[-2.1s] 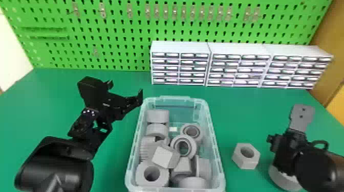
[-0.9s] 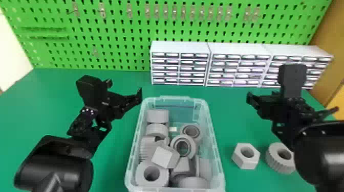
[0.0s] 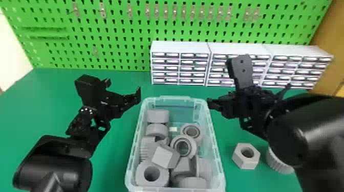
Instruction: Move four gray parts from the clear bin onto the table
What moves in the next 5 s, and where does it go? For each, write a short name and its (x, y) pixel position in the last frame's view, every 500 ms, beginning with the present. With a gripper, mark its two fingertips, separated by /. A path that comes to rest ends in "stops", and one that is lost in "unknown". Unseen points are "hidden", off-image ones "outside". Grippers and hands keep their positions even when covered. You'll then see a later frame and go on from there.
robot's right gripper: (210, 98)/(228, 93) (211, 102)/(229, 97) (216, 111)/(234, 108) (217, 116)/(235, 113) (218, 117)/(235, 114) (218, 115)/(235, 112) (218, 112)/(235, 107) (204, 106)/(219, 99) (198, 104)/(211, 95) (189, 110)/(200, 99) (184, 118)/(194, 108)

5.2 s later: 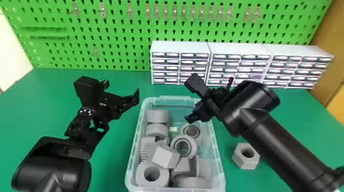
robot's left gripper: (112, 82)/(140, 89) (113, 81)/(140, 89) (113, 81)/(140, 88) (113, 81)/(140, 88) (113, 80)/(140, 88) (115, 76)/(142, 85) (116, 75)/(143, 84) (117, 75)/(144, 84) (118, 75)/(145, 84) (117, 77)/(144, 86) (115, 81)/(141, 90)
robot's right gripper: (186, 117)/(195, 106) (187, 118)/(196, 107) (188, 124)/(196, 113) (193, 126)/(201, 115) (196, 122)/(203, 110) (187, 124)/(193, 111) (182, 130)/(188, 117) (179, 130)/(186, 117) (181, 127)/(188, 115) (182, 122)/(189, 110) (170, 122)/(178, 109)

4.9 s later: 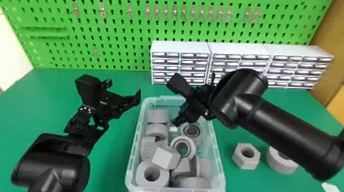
gray bearing: (183, 148) (183, 148) (184, 148) (184, 148) (184, 147) (184, 147) (183, 147) (183, 147) (184, 146) (190, 131) (197, 115)
robot's left gripper: (115, 81)/(141, 89) (112, 85)/(139, 93) (109, 87)/(136, 95) (107, 88)/(134, 96) (106, 89)/(133, 97) (106, 90)/(133, 98) stops
robot's right gripper: (172, 120)/(180, 108) (165, 131)/(174, 119) (166, 142)/(175, 129) (172, 136)/(180, 122) (173, 139)/(181, 125) (175, 144)/(184, 130) (179, 146)/(188, 132) (183, 144)/(192, 130) (185, 144)/(191, 133) (184, 137)/(187, 132) (189, 115)/(192, 110)

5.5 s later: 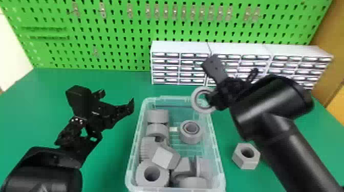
gray bearing: (204, 100) (245, 111) (261, 131) (260, 133) (254, 133) (255, 134) (259, 136) hidden hidden hidden hidden
robot's left gripper: (108, 91)/(134, 98) (110, 87)/(137, 95) (112, 87)/(139, 95) (114, 88)/(140, 96) stops
robot's right gripper: (206, 94)/(211, 91) (249, 106)/(254, 104) (268, 128)/(274, 127) (266, 130)/(272, 129) (259, 130)/(265, 129) (258, 132)/(264, 131) (255, 132)/(269, 129) (254, 134)/(267, 131) (240, 115)/(256, 111) (220, 98)/(236, 91) (204, 103)/(220, 96)

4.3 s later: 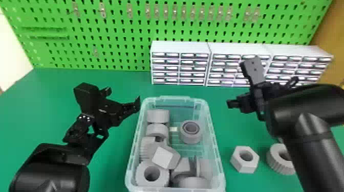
robot's right gripper: (229, 101)/(246, 95) (208, 100)/(224, 93) (197, 111)/(213, 104) (192, 126)/(207, 119) (192, 128)/(207, 121) (188, 124)/(202, 116) (184, 122)/(197, 113) (183, 122)/(194, 113) (183, 124)/(192, 113) (182, 129)/(190, 117) (183, 129)/(190, 117)

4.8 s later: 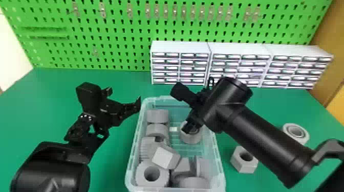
gray bearing: (191, 132) (191, 132) (191, 132) (191, 132) (191, 132) (192, 132) (193, 129) (191, 112) (188, 87) (217, 85) (248, 106)
robot's left gripper: (115, 89)/(141, 97) (116, 88)/(142, 96) (116, 87)/(142, 95) (115, 87)/(141, 95) (116, 87)/(142, 96) (117, 88)/(143, 96) (116, 89)/(142, 97) (116, 90)/(141, 98) (114, 92)/(140, 100) (111, 94)/(137, 102) (111, 95)/(137, 102)
robot's right gripper: (183, 129)/(190, 118) (181, 132)/(188, 120) (182, 140)/(188, 128) (185, 142)/(191, 130) (187, 143)/(192, 131) (188, 142)/(192, 133) (188, 141)/(190, 136) (184, 122)/(186, 117) (178, 94)/(181, 88) (208, 89)/(212, 84) (240, 113)/(245, 110)

